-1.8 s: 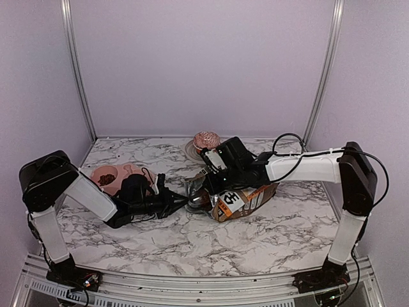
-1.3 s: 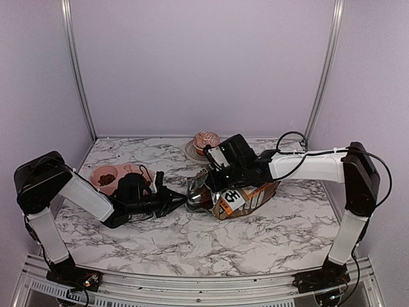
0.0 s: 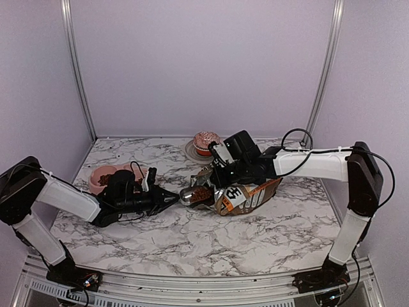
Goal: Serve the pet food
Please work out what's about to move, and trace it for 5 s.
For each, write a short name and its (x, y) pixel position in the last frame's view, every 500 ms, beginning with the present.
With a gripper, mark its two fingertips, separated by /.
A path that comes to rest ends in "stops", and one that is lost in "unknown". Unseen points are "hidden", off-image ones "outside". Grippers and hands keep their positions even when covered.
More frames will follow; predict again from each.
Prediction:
metal scoop: (192, 196) (190, 194) (189, 192) (188, 189) (188, 185) (182, 176) (166, 164) (149, 157) (137, 158) (130, 164) (127, 171)
robot's left gripper: (178, 198)/(178, 197) (175, 200)/(176, 199) (175, 196)/(176, 195) (174, 192)/(175, 191) (173, 189)/(174, 187) (168, 180)/(169, 179) (152, 170)/(152, 169) (136, 163)/(136, 161) (121, 165)/(122, 163) (119, 170)/(119, 168) (116, 175)/(117, 174)
robot's right gripper: (212, 179)/(212, 179) (212, 179)/(213, 179) (213, 179)/(213, 179) (213, 178)/(213, 178) (214, 178)/(214, 178) (215, 176)/(215, 176) (215, 176)/(215, 176) (214, 174)/(214, 174) (218, 169)/(218, 169) stops

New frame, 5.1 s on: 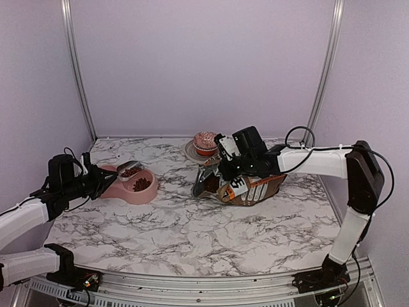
metal scoop: (127, 172) (125, 176) (123, 177) (123, 179) (123, 181) (122, 181) (120, 180) (118, 179) (123, 179) (137, 182) (150, 185)
robot's left gripper: (116, 176)/(116, 174) (114, 180)/(115, 179) (113, 180)/(114, 178) (113, 180)/(115, 178) (115, 183)/(116, 182) (115, 182)/(116, 181) (112, 181)/(114, 179) (112, 180)/(114, 179) (112, 178)/(114, 177) (126, 180)/(127, 179) (139, 188)/(141, 187)
robot's right gripper: (220, 168)/(220, 168) (220, 168)/(221, 168) (221, 168)/(221, 168) (221, 168)/(221, 168) (221, 168)/(221, 168) (221, 168)/(221, 168) (221, 168)/(221, 168) (221, 168)/(221, 168) (221, 168)/(221, 168) (220, 169)/(220, 169) (208, 172)/(208, 172)

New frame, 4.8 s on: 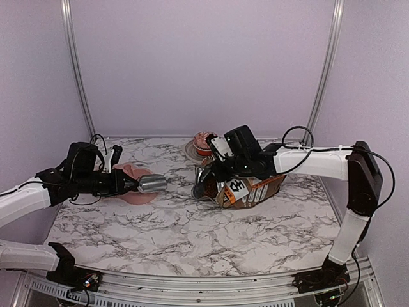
metal scoop: (147, 184) (156, 188) (165, 192) (173, 195) (181, 195) (185, 194) (189, 195) (193, 194) (196, 194) (199, 194) (201, 194)
brown pet food bag: (240, 185) (235, 187) (229, 190) (226, 191) stops
robot's left gripper: (136, 185)/(138, 184) (146, 188)/(147, 188) (150, 190)/(151, 190) (163, 200)/(164, 199) (168, 197)/(170, 196) (173, 195)/(175, 195) (178, 196)/(180, 196) (185, 196)/(187, 196) (186, 197)/(188, 197) (189, 198)/(190, 197) (192, 197)/(193, 196)
robot's right gripper: (211, 170)/(211, 170) (201, 175)/(201, 175) (187, 179)/(187, 179) (192, 179)/(192, 179) (197, 180)/(197, 180) (199, 183)/(199, 183) stops

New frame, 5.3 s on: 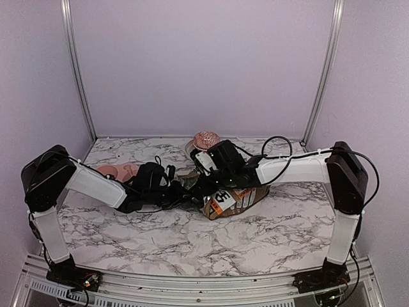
metal scoop: (201, 193) (200, 194) (195, 197) (191, 198) (189, 197) (184, 195) (179, 193) (176, 191) (173, 186) (162, 180) (143, 174)
robot's left gripper: (192, 197)/(193, 196) (189, 197)/(191, 196) (184, 200)/(185, 199) (179, 199)/(181, 199) (176, 199)/(177, 198) (172, 198)/(173, 197) (167, 197)/(168, 196) (162, 193)/(163, 193) (160, 192)/(161, 191) (153, 186)/(154, 185) (135, 182)/(136, 180)

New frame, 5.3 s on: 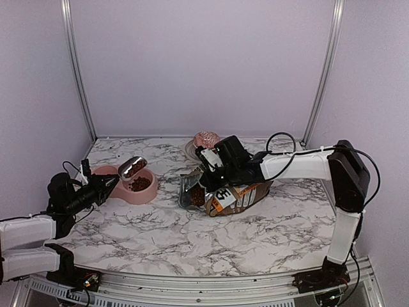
metal scoop: (130, 169) (109, 174) (93, 178) (88, 180) (87, 179) (87, 175) (87, 171) (106, 181) (131, 195) (139, 200) (142, 204)
brown pet food bag: (227, 191) (227, 191) (228, 191) (228, 190) (231, 186) (232, 185) stops
robot's left gripper: (118, 178)/(118, 176) (94, 179)/(94, 177) (88, 187)/(88, 185) (82, 184)/(83, 182) (81, 182)/(83, 180) (82, 180)/(83, 179) (82, 172)/(84, 171) (92, 166)/(94, 165) (120, 194)/(121, 193) (128, 198)/(129, 197) (130, 205)/(131, 204)
robot's right gripper: (202, 182)/(202, 182) (203, 181)/(203, 181) (204, 181)/(204, 181) (204, 181)/(204, 181) (212, 181)/(212, 181) stops

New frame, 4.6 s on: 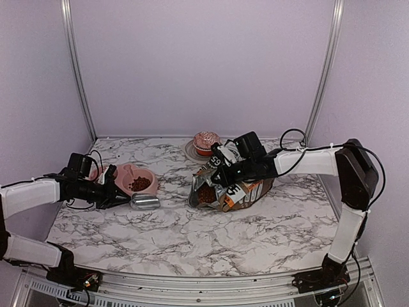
metal scoop: (141, 201) (142, 205) (143, 205) (144, 206) (143, 206) (140, 207) (136, 208) (132, 210) (126, 210) (117, 212) (119, 211)
robot's left gripper: (129, 200)/(130, 199) (130, 205)/(131, 204) (131, 206)/(132, 205) (130, 208)/(132, 206) (128, 212)/(132, 208) (125, 215)/(131, 209) (122, 217)/(130, 209) (114, 220)/(126, 210) (104, 217)/(123, 205) (94, 213)/(116, 204) (97, 212)/(121, 212)

